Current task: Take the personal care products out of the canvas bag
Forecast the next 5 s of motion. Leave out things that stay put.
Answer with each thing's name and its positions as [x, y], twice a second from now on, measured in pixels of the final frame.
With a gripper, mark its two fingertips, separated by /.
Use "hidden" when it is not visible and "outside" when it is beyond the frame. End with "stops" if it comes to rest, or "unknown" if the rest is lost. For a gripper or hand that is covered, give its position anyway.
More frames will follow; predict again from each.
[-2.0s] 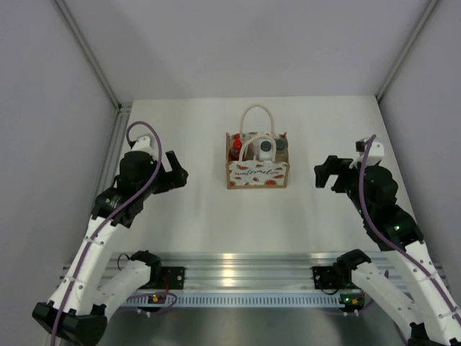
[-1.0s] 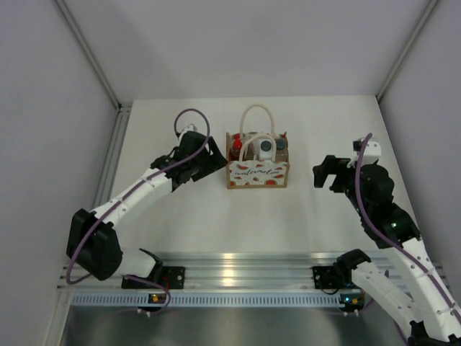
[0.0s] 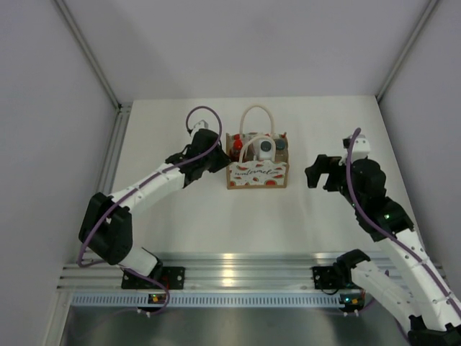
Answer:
right gripper: [311, 187]/[326, 190] [283, 164]/[301, 165] [250, 147]/[265, 147] [242, 141]/[254, 141] [240, 149]/[251, 149] [233, 155]/[245, 154] [231, 158]/[243, 158] [232, 160]/[242, 158] [233, 159]/[241, 158] [235, 153]/[242, 152] [237, 144]/[246, 143]

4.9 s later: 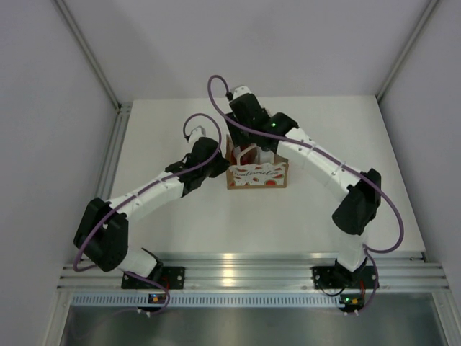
red bottle: [241, 154] [245, 145] [254, 126] [308, 137] [320, 156] [321, 166] stops
right gripper: [237, 146]/[246, 144] [242, 136]/[251, 134] [251, 121]/[261, 119] [305, 128]/[317, 128] [319, 149]/[330, 149] [312, 152]/[339, 154] [288, 143]/[304, 145] [250, 141]/[265, 141] [247, 151]/[261, 150] [245, 152]/[257, 151] [244, 155]/[256, 153]

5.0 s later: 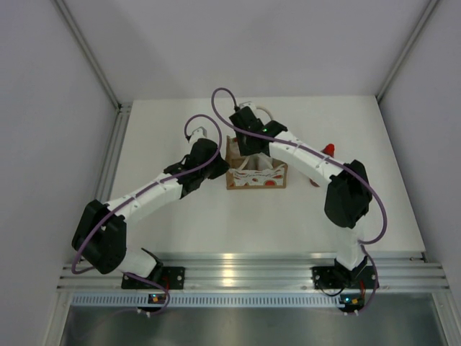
right gripper: [244, 155]/[256, 154] [245, 154]/[255, 154] [248, 150]/[257, 149] [249, 150]/[257, 149] [240, 151]/[253, 151] [232, 151]/[248, 149] [231, 140]/[245, 139] [240, 129]/[252, 127] [243, 139]/[253, 136] [245, 140]/[255, 138] [244, 144]/[253, 141]

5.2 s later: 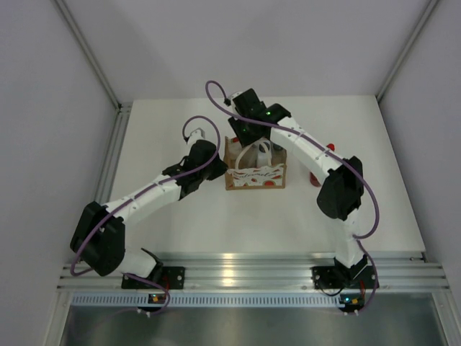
silver tube: [249, 154] [249, 154] [249, 154] [248, 154] [247, 154] [247, 154] [249, 150] [252, 142] [283, 122] [306, 126] [306, 143]
right gripper: [243, 147]/[252, 143] [245, 148]/[250, 146] [246, 146]/[250, 144] [244, 146]/[251, 143] [242, 149]/[249, 146] [242, 150]/[247, 149] [246, 145]/[251, 144] [253, 137]/[258, 136] [287, 122]/[292, 122] [309, 122]/[314, 122] [304, 132]/[315, 132]

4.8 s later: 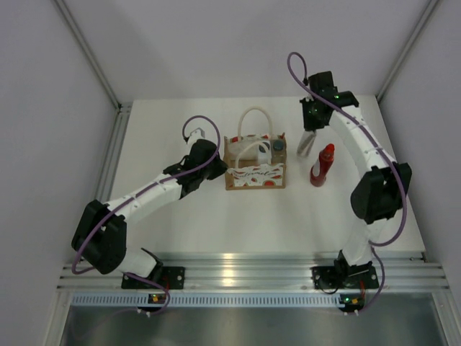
right gripper: [308, 130]/[313, 130] [299, 135]/[318, 133] [285, 139]/[301, 137] [270, 144]/[285, 141] [260, 148]/[273, 145] [255, 150]/[270, 148] [252, 153]/[268, 151] [252, 153]/[267, 151] [254, 150]/[268, 148] [255, 149]/[269, 147] [256, 147]/[271, 145]

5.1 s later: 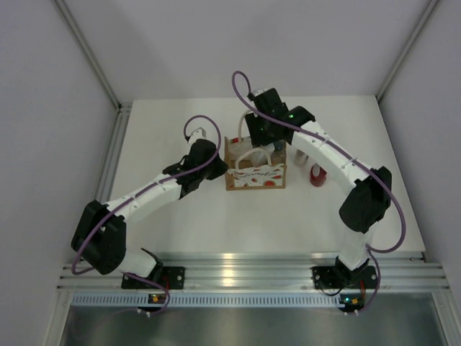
white bottle with dark cap: [262, 151] [269, 142] [293, 144] [313, 173] [311, 195] [309, 192] stops
right gripper: [256, 146]/[271, 144] [264, 138]/[278, 136] [290, 145]/[305, 144] [310, 171]/[323, 170] [307, 188]/[322, 188] [299, 174]/[318, 173] [287, 148]/[302, 147] [267, 149]/[279, 150] [267, 149]/[280, 150] [268, 151]/[283, 151] [271, 153]/[284, 153]

